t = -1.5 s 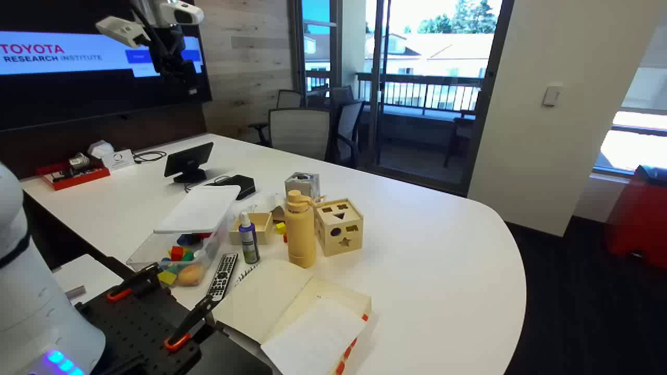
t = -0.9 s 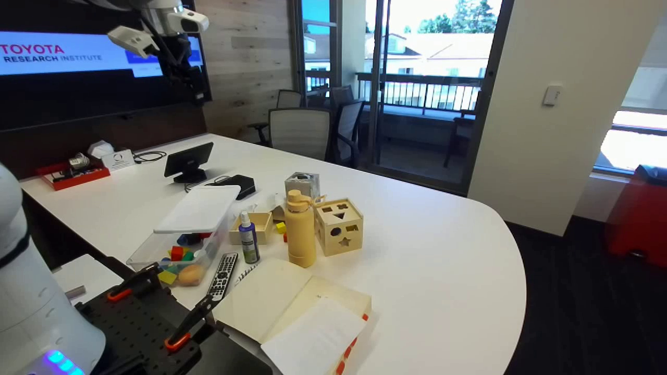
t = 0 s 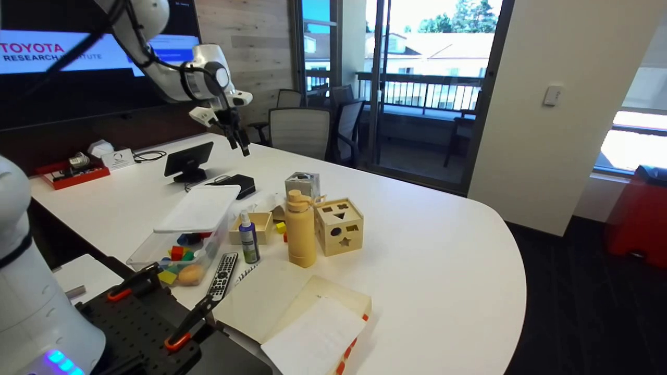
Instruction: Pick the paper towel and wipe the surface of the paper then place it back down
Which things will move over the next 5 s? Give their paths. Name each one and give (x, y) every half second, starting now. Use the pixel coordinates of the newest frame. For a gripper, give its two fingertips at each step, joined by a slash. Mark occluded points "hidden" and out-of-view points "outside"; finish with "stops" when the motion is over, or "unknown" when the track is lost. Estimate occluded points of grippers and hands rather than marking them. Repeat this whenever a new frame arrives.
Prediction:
white paper towel: (273, 204) (273, 204) (273, 204) (273, 204) (273, 204) (274, 202) (270, 178) (282, 162) (295, 147) (309, 155) (312, 191)
gripper: (247, 155)/(235, 148) (261, 181)/(251, 173) (274, 194)/(265, 185) (275, 204)/(267, 198) (271, 207)/(269, 205) (270, 204)/(270, 204) (265, 178)/(265, 178) (266, 152)/(266, 151) (290, 142)/(290, 142) (306, 148)/(306, 148) (310, 180)/(311, 180)

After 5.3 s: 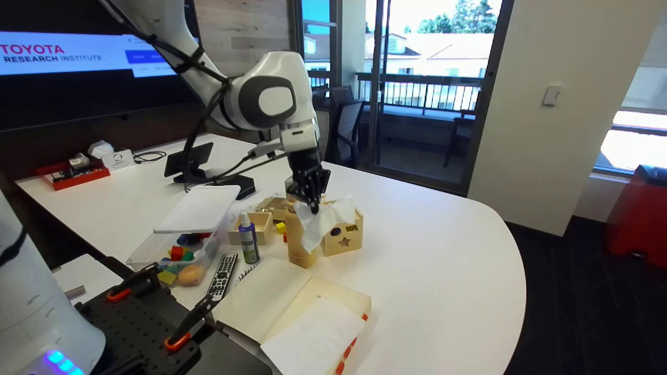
white paper towel: (323, 220) (333, 244) (335, 254) (334, 274) (336, 293) (342, 303) (337, 302) (330, 299) (324, 302) (317, 306) (311, 309)
gripper: (318, 213)/(318, 212) (327, 235)/(327, 235) (332, 242)/(332, 241) (329, 266)/(330, 266) (334, 286)/(334, 285) (340, 290)/(340, 290) (341, 298)/(341, 297) (324, 291)/(324, 291) (313, 283)/(313, 283) (312, 294)/(312, 293) (316, 302)/(317, 302)

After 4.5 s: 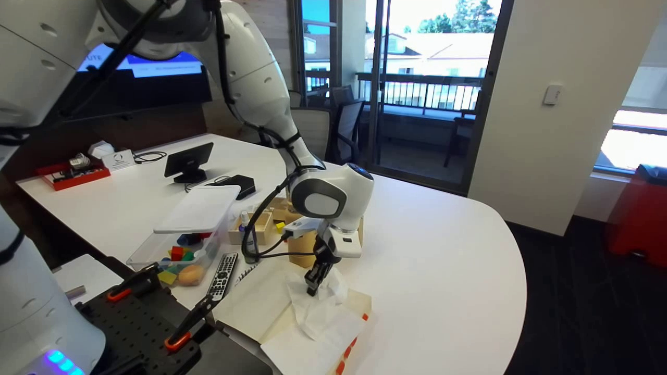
white paper towel: (317, 306) (310, 309) (303, 311) (296, 314) (286, 316) (291, 327) (294, 339) (291, 343) (284, 328) (292, 326) (309, 334)
gripper: (312, 294)/(312, 294) (316, 303)/(316, 303) (301, 310)/(301, 310) (291, 298)/(291, 298) (282, 301)/(282, 301) (288, 310)/(289, 310) (296, 328)/(297, 328) (288, 335)/(289, 335) (281, 316)/(281, 316) (294, 314)/(295, 314) (307, 322)/(307, 322)

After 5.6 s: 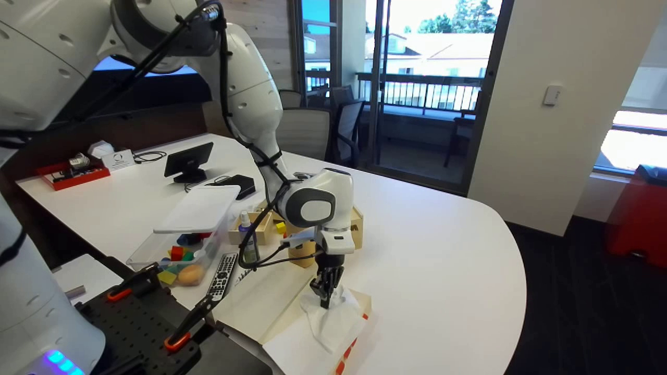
white paper towel: (330, 317) (336, 298) (333, 291) (332, 254) (319, 180) (284, 139) (271, 157) (268, 180) (269, 197) (268, 204) (269, 204)
gripper: (326, 306)/(327, 306) (333, 288)/(333, 288) (331, 281)/(331, 281) (328, 247)/(328, 247) (319, 173)/(319, 173) (276, 130)/(276, 130) (262, 153)/(262, 153) (264, 175)/(264, 175) (261, 193)/(261, 193) (259, 200)/(259, 200) (264, 198)/(259, 192)

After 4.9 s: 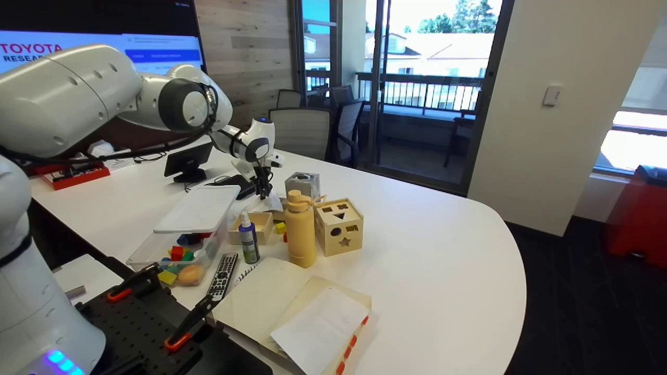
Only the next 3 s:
gripper: (263, 198)/(259, 194) (267, 197)/(257, 187) (265, 202)/(255, 191) (259, 208)/(250, 195) (259, 210)/(251, 196) (257, 198)/(248, 185) (253, 170)/(242, 161)

